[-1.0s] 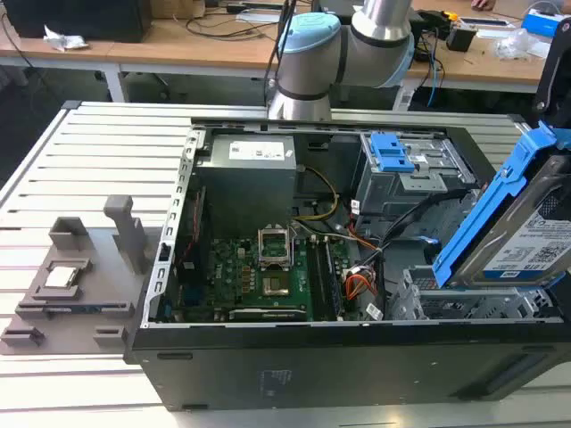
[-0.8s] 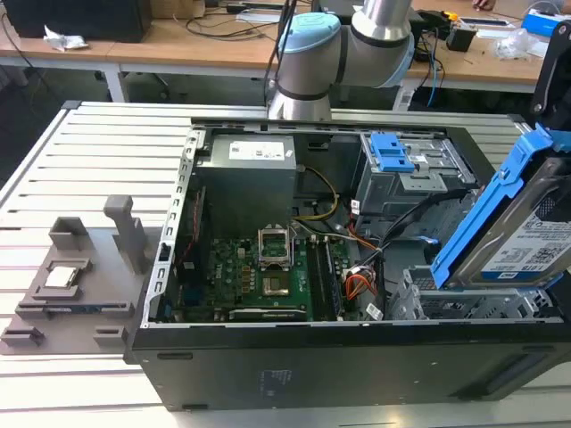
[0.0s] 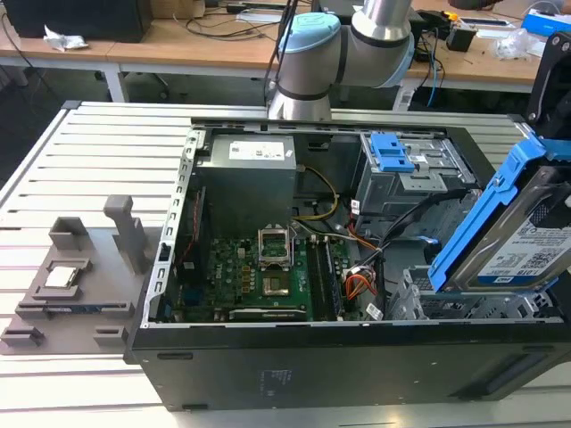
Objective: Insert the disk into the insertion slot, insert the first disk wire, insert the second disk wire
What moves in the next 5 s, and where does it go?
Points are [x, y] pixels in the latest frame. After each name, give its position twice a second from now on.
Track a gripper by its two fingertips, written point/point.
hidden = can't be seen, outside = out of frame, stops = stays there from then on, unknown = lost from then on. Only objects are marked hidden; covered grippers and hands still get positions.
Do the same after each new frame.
hard disk in blue caddy: [535, 226] [532, 230] [529, 234] [525, 238] [522, 242] [521, 244] [519, 245] [516, 246] [514, 243] [512, 235] [509, 230]
gripper: [527, 191]/[547, 217] [525, 194]/[544, 220] [521, 199]/[540, 225] [517, 204]/[536, 230] [514, 210]/[532, 235] [512, 212]/[530, 237] [511, 214]/[528, 239] [509, 217]/[526, 242] [506, 212]/[523, 238] [507, 205]/[522, 230] [502, 200]/[517, 224]

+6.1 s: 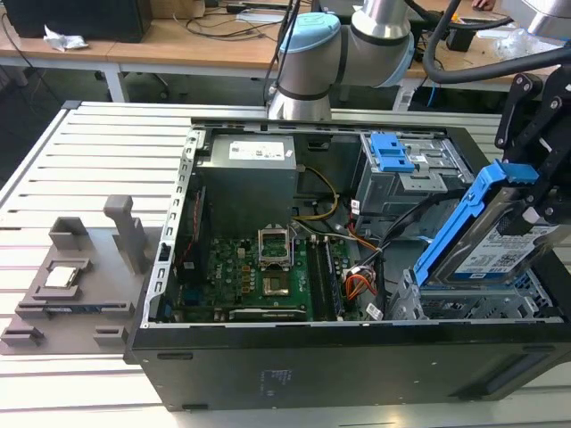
hard disk in blue caddy: [503, 233] [499, 238] [495, 243] [492, 246] [489, 248] [486, 251] [483, 253] [483, 254] [482, 255] [481, 256] [458, 284]
gripper: [497, 204]/[511, 227] [493, 209]/[506, 233] [490, 213]/[503, 236] [487, 218]/[500, 241] [485, 221]/[498, 244] [483, 223]/[496, 246] [482, 226]/[494, 249] [480, 228]/[493, 251] stops

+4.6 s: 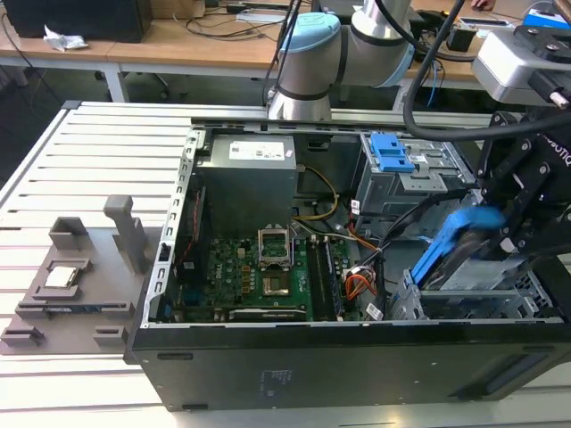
hard disk in blue caddy: [474, 264] [454, 288] [451, 293] stops
gripper: [479, 228]/[492, 252] [478, 226]/[494, 255] [482, 235]/[488, 247] [485, 240]/[485, 241] [485, 240]/[485, 241] [492, 240]/[493, 240] [500, 239]/[500, 240] [505, 240]/[505, 240] [501, 245]/[501, 246] [499, 247]/[499, 248] [498, 249]/[498, 250]

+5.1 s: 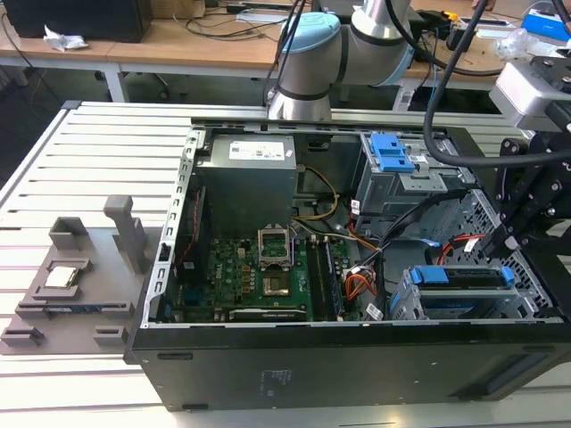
gripper: [497, 250]/[498, 250] [495, 253]/[495, 253] [493, 256]/[493, 256] [493, 256]/[493, 256] [493, 256]/[493, 256] [491, 253]/[494, 259] [487, 245]/[499, 267] [488, 244]/[500, 266] [497, 240]/[509, 261] [509, 233]/[521, 254] [516, 230]/[529, 250]

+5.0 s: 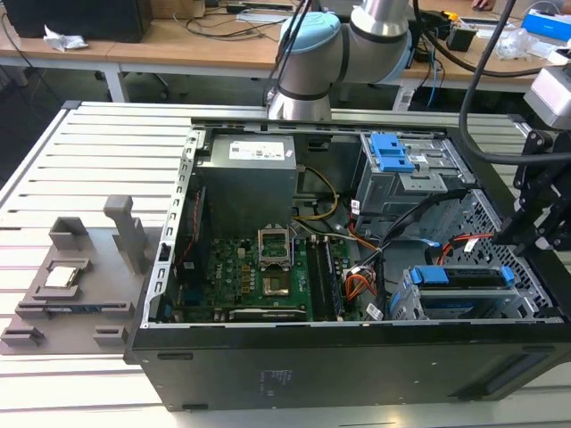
gripper: [516, 230]/[529, 250] [521, 223]/[534, 242] [518, 218]/[530, 237] [505, 218]/[517, 236] [502, 223]/[514, 241] [499, 225]/[513, 243] [499, 225]/[513, 243] [499, 227]/[515, 245] [503, 232]/[511, 241] stops

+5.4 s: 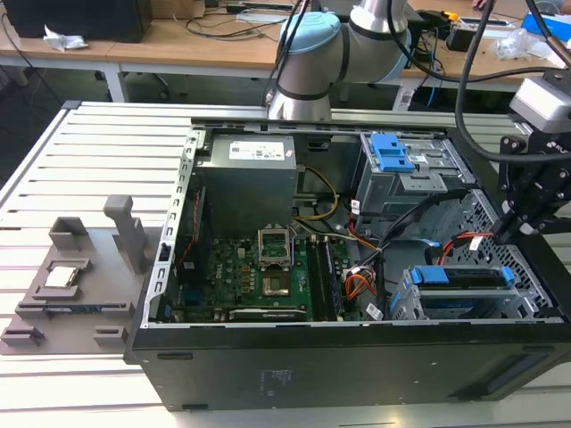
red and orange wire with black connector: [472, 239] [468, 240] [463, 242] [461, 246] stops
gripper: [507, 232]/[511, 237] [502, 233]/[506, 238] [493, 237]/[497, 242] [493, 252]/[497, 257] [489, 253]/[493, 258] stops

